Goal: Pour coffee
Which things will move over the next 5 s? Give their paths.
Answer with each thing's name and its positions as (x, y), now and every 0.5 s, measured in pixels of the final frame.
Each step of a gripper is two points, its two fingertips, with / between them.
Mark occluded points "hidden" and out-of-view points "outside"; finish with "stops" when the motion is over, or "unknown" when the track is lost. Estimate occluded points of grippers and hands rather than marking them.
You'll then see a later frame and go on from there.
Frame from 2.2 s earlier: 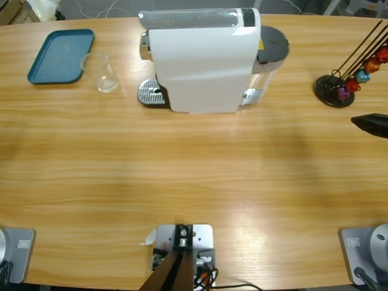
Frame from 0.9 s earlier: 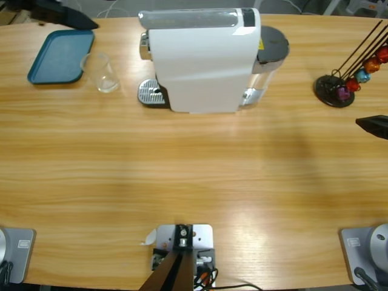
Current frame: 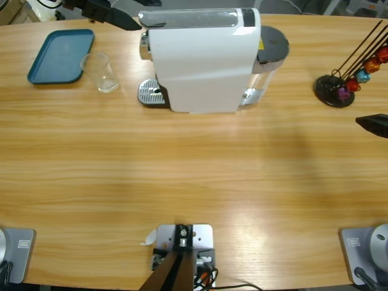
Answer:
silver coffee machine lever: (188, 19) (188, 19) (190, 14) (209, 9) (232, 3) stops
robot's left gripper: (135, 14)/outside (137, 3)/(137, 3) outside outside outside (41, 33)/(84, 57) (49, 44)/(92, 68) (52, 53)/(94, 76) (53, 55)/(95, 79) (54, 56)/(96, 80) (54, 59)/(96, 83)
robot's right gripper: (378, 119)/outside (378, 118)/outside (376, 118)/outside (376, 118)/outside outside outside (387, 50)/outside outside outside outside outside

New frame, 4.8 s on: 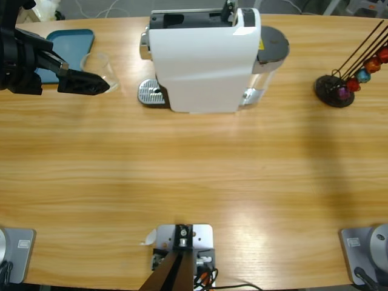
blue coffee capsule: hidden hidden hidden hidden (354, 7) hidden (171, 3) (170, 8) (169, 15) hidden hidden
robot's left gripper: (54, 57)/(96, 80) (54, 60)/(96, 84) (54, 67)/(95, 92) (57, 75)/(97, 99) (33, 78)/(73, 108) outside/(32, 108) outside/(36, 112) (2, 88)/(38, 121) (2, 88)/(39, 120) (4, 85)/(41, 118) (9, 92)/(39, 127)
robot's right gripper: outside outside outside outside outside outside (184, 2)/(184, 2) (185, 8)/(185, 8) (181, 34)/outside (190, 40)/(190, 40) outside

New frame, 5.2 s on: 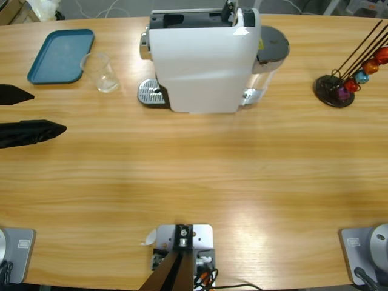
silver coffee machine lever: (232, 3) (228, 3) (222, 3) (205, 6) (187, 12) (187, 18) stops
robot's left gripper: (10, 92)/(40, 128) (12, 93)/(41, 128) (13, 95)/(42, 130) (13, 97)/(42, 133) (15, 99)/(45, 134) (16, 98)/(45, 133) (6, 92)/(38, 120) (19, 43)/(55, 50) (64, 55)/(95, 65) (78, 58)/(107, 67) (84, 57)/(108, 64)
robot's right gripper: outside outside outside outside (166, 4)/(166, 4) (168, 20)/(168, 20) (130, 4)/(182, 11) outside (237, 35)/(279, 33) (229, 45)/(269, 43) (226, 58)/(265, 54)

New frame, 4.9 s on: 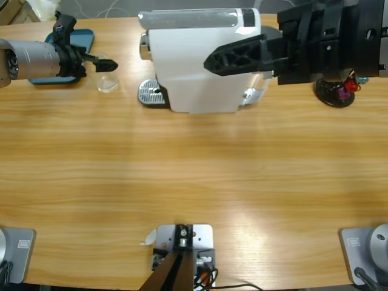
clear glass cup: (101, 73) (99, 75) (101, 75) (105, 73) (121, 76) (139, 77) (142, 74) (143, 77) (144, 82) (144, 82) (144, 79)
robot's left gripper: (83, 57)/(109, 65) (87, 61)/(104, 66) (84, 70)/(95, 81) (95, 53)/(102, 71) (120, 58)/(124, 75) (136, 59)/(139, 76) (145, 54)/(148, 72) (144, 57)/(148, 76) (141, 63)/(149, 91) (140, 65)/(149, 92) (139, 55)/(149, 81)
robot's right gripper: (227, 56)/(266, 53) (224, 60)/(263, 57) (213, 58)/(253, 57) (211, 73)/(249, 70) (223, 67)/(259, 66) (270, 70)/(300, 68) (271, 75)/(300, 72) (272, 75)/(301, 73) (271, 78)/(301, 75) (271, 81)/(300, 78) (271, 81)/(300, 78)

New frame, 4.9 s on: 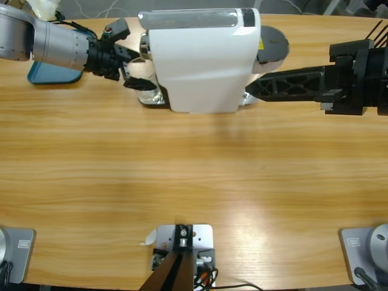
robot's left gripper: (138, 58)/(148, 85) (138, 61)/(147, 91) (109, 44)/(123, 75) (20, 63)/(43, 88) (24, 84)/(51, 103) (32, 90)/(58, 109) (35, 92)/(62, 111) (36, 92)/(62, 111) (37, 92)/(63, 111) (41, 93)/(67, 113) (47, 91)/(71, 114)
robot's right gripper: (271, 81)/(300, 78) (271, 81)/(300, 78) (271, 82)/(300, 78) (309, 2)/(309, 2) outside outside outside (257, 7)/(257, 7) (257, 10)/(257, 10) outside (282, 96)/(315, 82)

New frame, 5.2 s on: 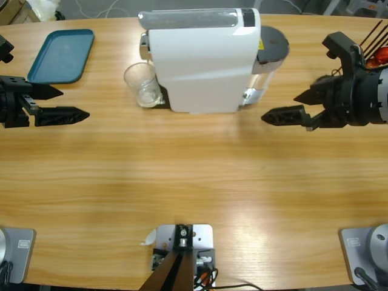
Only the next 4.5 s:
robot's left gripper: (47, 90)/(71, 113) (46, 91)/(71, 115) (47, 93)/(70, 117) (47, 93)/(70, 117) (47, 92)/(70, 119) (48, 91)/(70, 121) (52, 67)/(76, 95) (60, 70)/(80, 100) (59, 67)/(78, 100) (57, 66)/(77, 98)
robot's right gripper: (276, 115)/(307, 99) (297, 118)/(328, 96) (301, 123)/(328, 94) (301, 123)/(328, 95) (301, 124)/(328, 95) (300, 123)/(328, 94) (300, 123)/(328, 94) (299, 123)/(327, 95) (298, 125)/(325, 97) (298, 127)/(325, 98)

